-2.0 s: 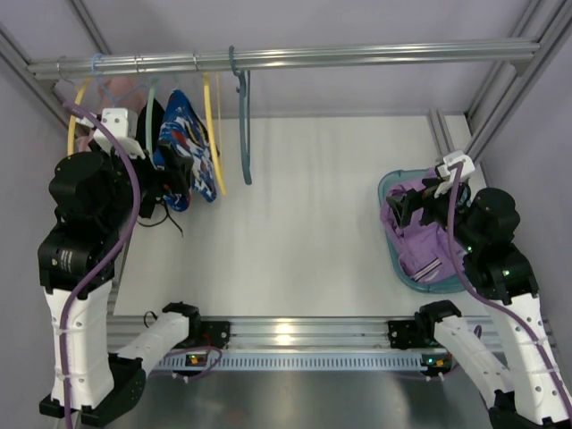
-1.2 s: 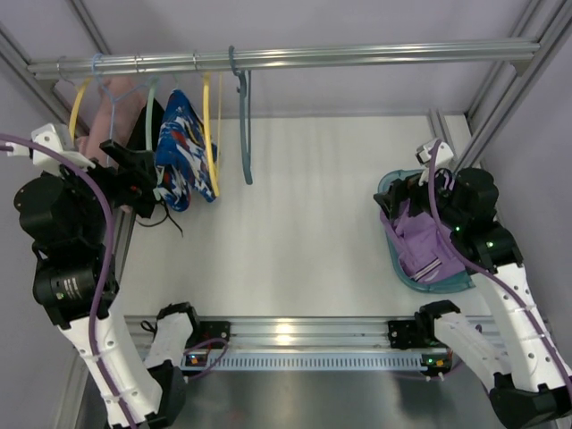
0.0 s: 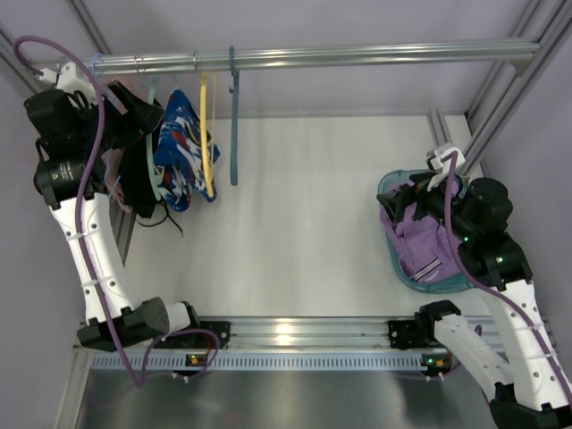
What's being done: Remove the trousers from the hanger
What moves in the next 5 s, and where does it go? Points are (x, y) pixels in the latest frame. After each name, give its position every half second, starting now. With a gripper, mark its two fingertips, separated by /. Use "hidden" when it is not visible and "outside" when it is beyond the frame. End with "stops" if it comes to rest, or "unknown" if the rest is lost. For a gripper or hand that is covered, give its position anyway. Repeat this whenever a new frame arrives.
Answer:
blue patterned trousers: (184, 154) (184, 154) (184, 158) (188, 155) (181, 145) (182, 134) (189, 129) (193, 134) (187, 154) (203, 182) (204, 226)
mint green hanger: (155, 136) (155, 136) (155, 137) (163, 137) (166, 128) (168, 117) (172, 110) (177, 114) (180, 148) (191, 178) (194, 212)
robot's left gripper: (137, 122)/(162, 112) (162, 130)/(171, 122) (164, 114)/(165, 107) (170, 112)/(170, 106) (175, 110)/(175, 109) (177, 107)/(177, 107) (189, 105)/(189, 105) (189, 110)/(190, 110) (188, 129)/(189, 129) (205, 179)/(206, 179) (207, 201)/(208, 200)
robot's right gripper: (379, 195)/(409, 178) (379, 195)/(409, 178) (379, 195)/(409, 178) (379, 195)/(409, 178) (378, 194)/(408, 178) (378, 194)/(408, 178) (378, 194)/(408, 178) (378, 195)/(408, 178) (378, 194)/(408, 178) (377, 195)/(406, 178) (340, 214)/(360, 185)

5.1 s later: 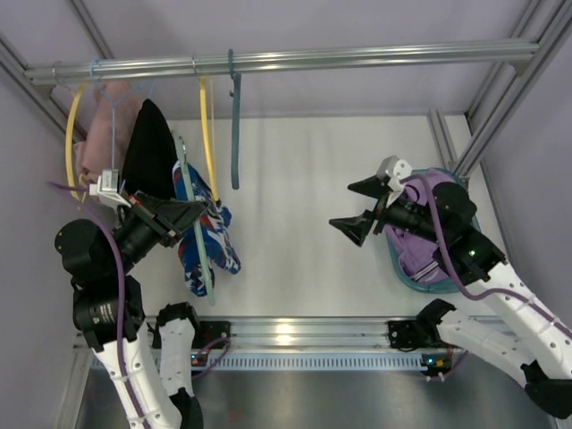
blue patterned trousers: (204, 232) (192, 237) (196, 233) (191, 225) (191, 220) (188, 215) (195, 219) (206, 224) (187, 226) (193, 224) (196, 222)
mint green hanger: (195, 217) (185, 220) (184, 214) (181, 203) (180, 199) (178, 196) (183, 200) (188, 201) (181, 196) stops
robot's left gripper: (206, 204)/(207, 203) (197, 208)/(198, 207) (194, 194)/(195, 193) (191, 185)/(192, 183) (190, 180)/(191, 179) (190, 180)/(191, 178) (194, 184)/(194, 183) (195, 182)/(196, 181) (192, 175)/(192, 173) stops
robot's right gripper: (330, 218)/(348, 188) (266, 258)/(279, 218) (219, 268)/(235, 228) (199, 250)/(218, 213) (204, 232)/(226, 199) (202, 208)/(205, 203) (210, 203)/(211, 202) (220, 212)/(221, 209) (185, 240)/(195, 217) (190, 238)/(201, 216) (205, 230)/(219, 207)

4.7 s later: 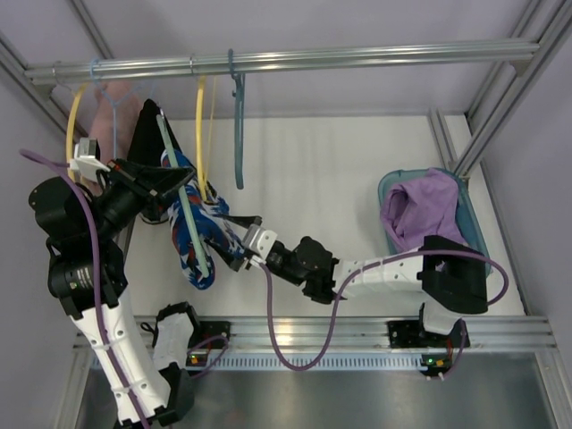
blue patterned trousers: (198, 223) (194, 222) (190, 221) (189, 219) (187, 218) (198, 213) (212, 225) (226, 237) (234, 248) (240, 250) (252, 242)
mint green hanger: (183, 194) (182, 193) (181, 192) (180, 191) (179, 189) (182, 188) (192, 202) (201, 215) (203, 222) (205, 227) (205, 231)
robot's left gripper: (191, 172)/(191, 171) (190, 170)/(190, 168) (190, 170)/(190, 168) (190, 169)/(190, 167) (189, 168)/(190, 166) (188, 165)/(189, 163) (198, 187)/(199, 185) (204, 199)/(205, 198) (208, 208)/(208, 207) (210, 213)/(211, 212) (212, 219)/(212, 218)
robot's right gripper: (204, 239)/(217, 216) (197, 228)/(211, 206) (194, 235)/(210, 207) (195, 243)/(212, 213) (177, 224)/(198, 196) (192, 204)/(202, 192) (210, 205)/(220, 193) (218, 208)/(228, 196) (224, 212)/(233, 199) (232, 210)/(241, 197) (250, 201)/(260, 188)

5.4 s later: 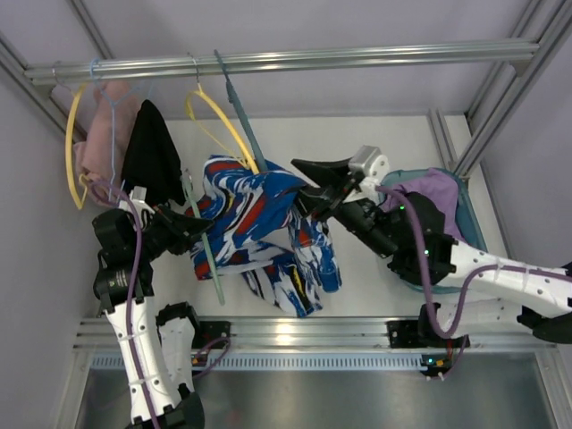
blue patterned trousers: (265, 232) (348, 206) (419, 164) (445, 102) (500, 122) (494, 153) (452, 184) (424, 200) (417, 208) stops
mint green hanger: (204, 236) (199, 236) (198, 235) (197, 233) (197, 233) (197, 233) (197, 234) (197, 233) (196, 222) (193, 200) (190, 179)
robot's left gripper: (210, 224)/(211, 223) (208, 224)/(209, 223) (208, 223)/(209, 222) (208, 221)/(209, 220) (209, 221)/(209, 220) (209, 221)/(210, 220) (210, 222)/(210, 221) (211, 223)/(212, 222) (212, 221)/(213, 220) (210, 204)/(211, 204) (207, 187)/(207, 187)
robot's right gripper: (280, 174)/(292, 161) (388, 122)/(402, 113) (491, 24)/(514, 22) outside outside outside (526, 101)/(550, 104) (448, 125)/(464, 124) (432, 167)/(445, 165) (414, 180)/(446, 173) (412, 173)/(449, 164)

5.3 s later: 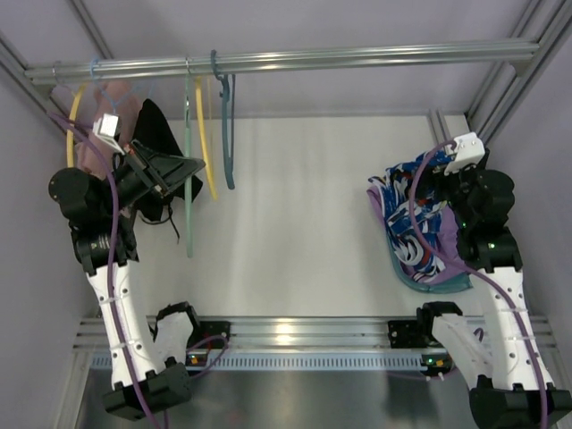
mint green hanger: (189, 164) (185, 145) (182, 128) (177, 114) (177, 108) (178, 103) (177, 106) (179, 107) (172, 105) (173, 100) (171, 117)
robot's left gripper: (203, 162)/(203, 162) (199, 143)/(199, 143) (194, 130)/(194, 130) (188, 113)/(188, 113) (191, 106)/(191, 106) (190, 106)/(191, 105) (187, 109)/(192, 100) (177, 115)/(191, 107) (182, 123)/(186, 122) (186, 121)/(190, 120) (168, 130)/(200, 124)

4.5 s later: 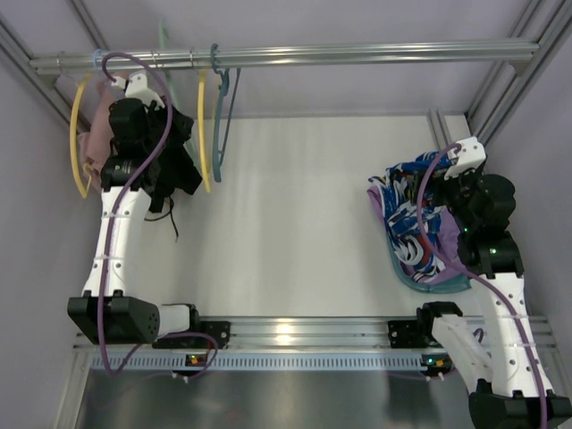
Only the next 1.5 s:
mint green hanger: (173, 99) (170, 118) (167, 133) (167, 134)
robot's left gripper: (187, 121)/(191, 120) (167, 131)/(199, 125) (144, 159)/(182, 156) (161, 148)/(199, 158)

